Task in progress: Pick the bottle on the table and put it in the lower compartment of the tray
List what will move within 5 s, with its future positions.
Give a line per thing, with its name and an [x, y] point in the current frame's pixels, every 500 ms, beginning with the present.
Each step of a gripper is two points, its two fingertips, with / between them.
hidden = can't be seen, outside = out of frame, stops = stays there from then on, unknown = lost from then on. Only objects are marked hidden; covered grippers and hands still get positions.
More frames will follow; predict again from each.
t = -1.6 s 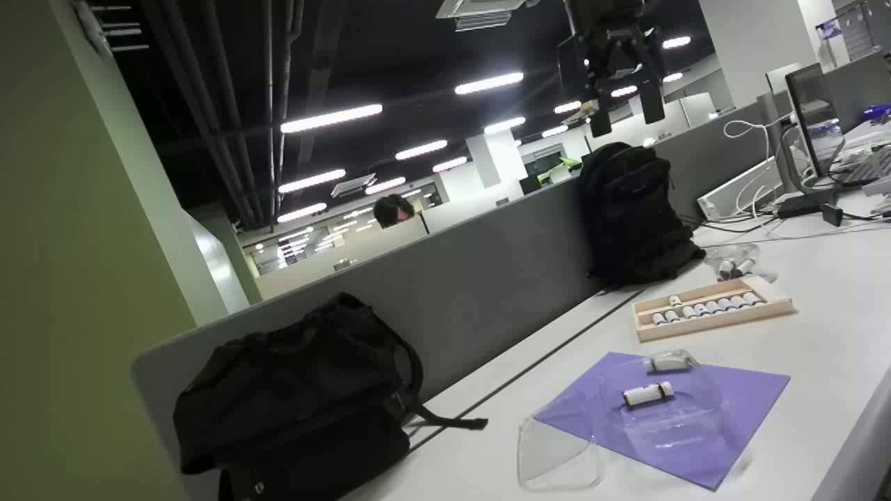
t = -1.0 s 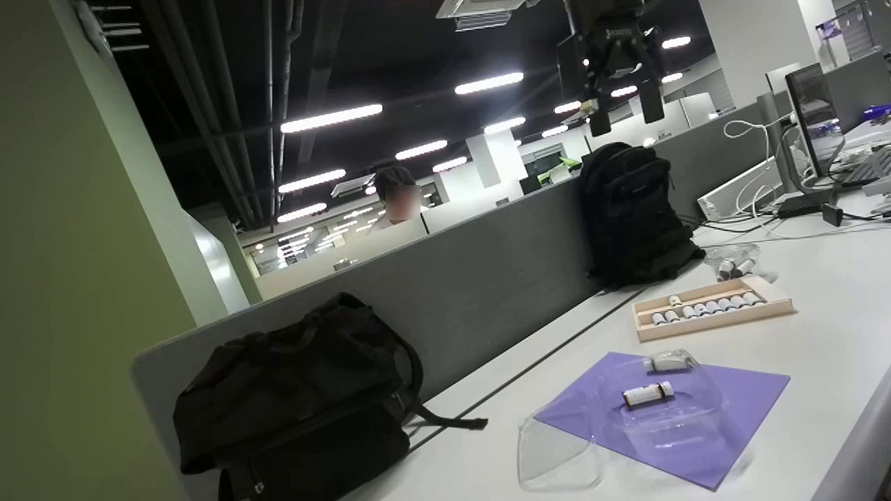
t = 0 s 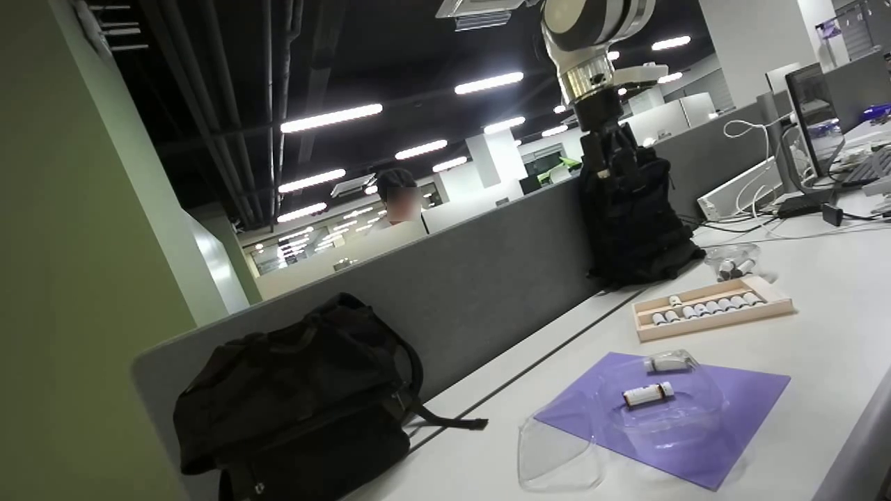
small brown bottle with white label: [668, 362] [668, 362] [668, 362] [668, 362] [668, 362] [668, 362] [668, 362] [669, 360] [681, 344] [706, 309] [724, 284]
gripper: [631, 178]/[613, 189] [625, 180]/[605, 192] [636, 233]/[621, 248] [644, 292]/[632, 309] [654, 316]/[642, 333] [656, 321]/[645, 338] [675, 341]/[670, 361] [678, 354]/[676, 365] [680, 353]/[678, 358] [714, 301]/[717, 305] [728, 283]/[732, 286]

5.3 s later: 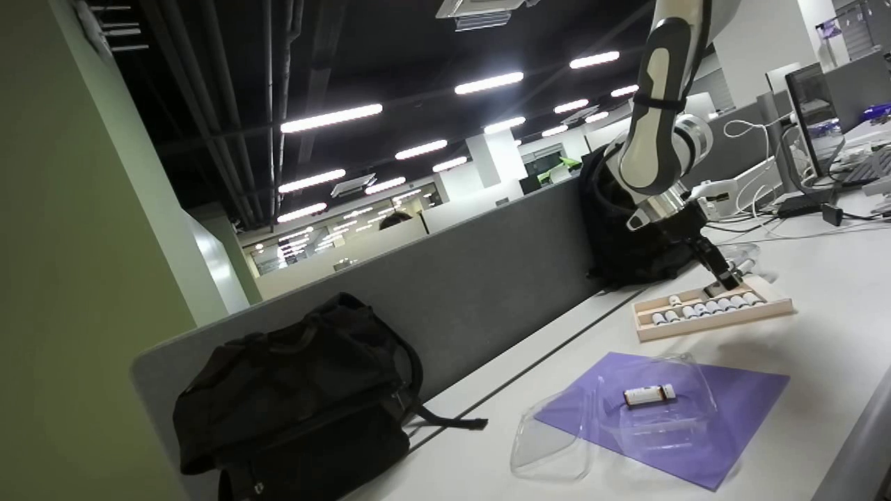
small brown bottle with white label: [723, 285] [702, 277] [679, 270] [679, 270] [670, 272] [657, 286] [646, 300] [646, 311] [647, 315] stops
gripper: [728, 284]/[732, 286] [706, 272]/[713, 274] [685, 264]/[693, 265] [685, 264]/[693, 265] [673, 261]/[682, 261] [659, 279]/[668, 277] [646, 294]/[655, 293] [648, 304]/[658, 302] [646, 313]/[656, 310] [646, 318]/[655, 315] [628, 311]/[653, 303]

